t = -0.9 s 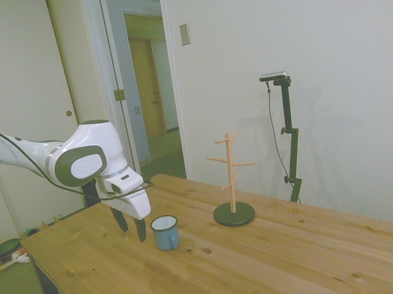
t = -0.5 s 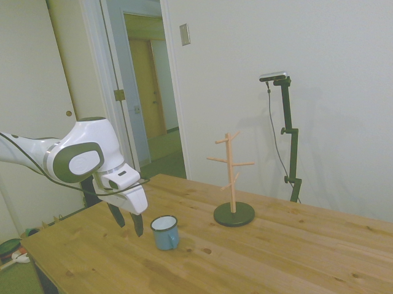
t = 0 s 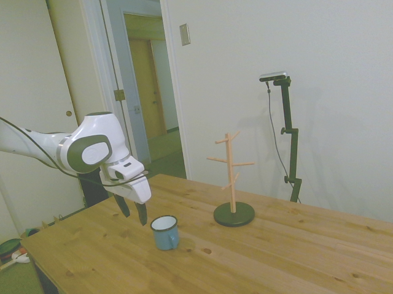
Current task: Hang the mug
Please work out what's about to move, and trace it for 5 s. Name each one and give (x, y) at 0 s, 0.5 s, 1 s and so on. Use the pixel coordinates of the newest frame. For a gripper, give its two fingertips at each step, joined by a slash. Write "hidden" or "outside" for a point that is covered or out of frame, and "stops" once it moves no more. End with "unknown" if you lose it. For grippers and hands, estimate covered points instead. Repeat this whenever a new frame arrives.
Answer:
blue enamel mug: (165, 233) (165, 233) (165, 233) (165, 233) (165, 233) (164, 231) (163, 230) (164, 230) (166, 204) (169, 178) (180, 156)
gripper: (144, 222)/(128, 215) (156, 214)/(142, 207) (162, 220)/(149, 212) (164, 227)/(151, 219) (165, 231)/(152, 223) (163, 232)/(153, 226) (161, 231)/(157, 229) (159, 232)/(159, 232) (160, 219)/(160, 219) (163, 186)/(163, 186) (174, 165)/(174, 165)

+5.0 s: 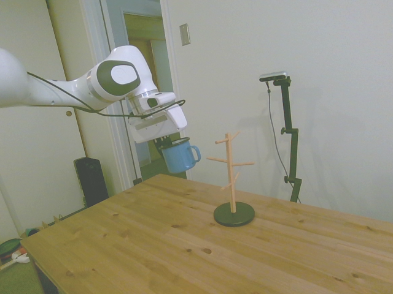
blue enamel mug: (180, 156) (191, 144) (198, 143) (204, 140) (207, 141) (205, 142) (204, 141) (204, 141) (206, 142) (208, 144) (212, 147)
gripper: (174, 165)/(174, 165) (183, 155)/(183, 155) (190, 154)/(190, 154) (195, 150)/(195, 150) (199, 150)/(199, 150) (198, 151)/(198, 151) (194, 150)/(194, 150) (194, 150)/(194, 150) (196, 150)/(196, 150) (198, 152)/(198, 152) (201, 154)/(201, 154)

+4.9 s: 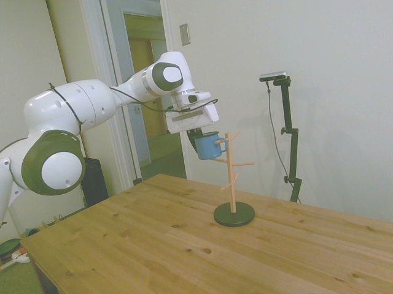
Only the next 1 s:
blue enamel mug: (210, 146) (218, 151) (225, 155)

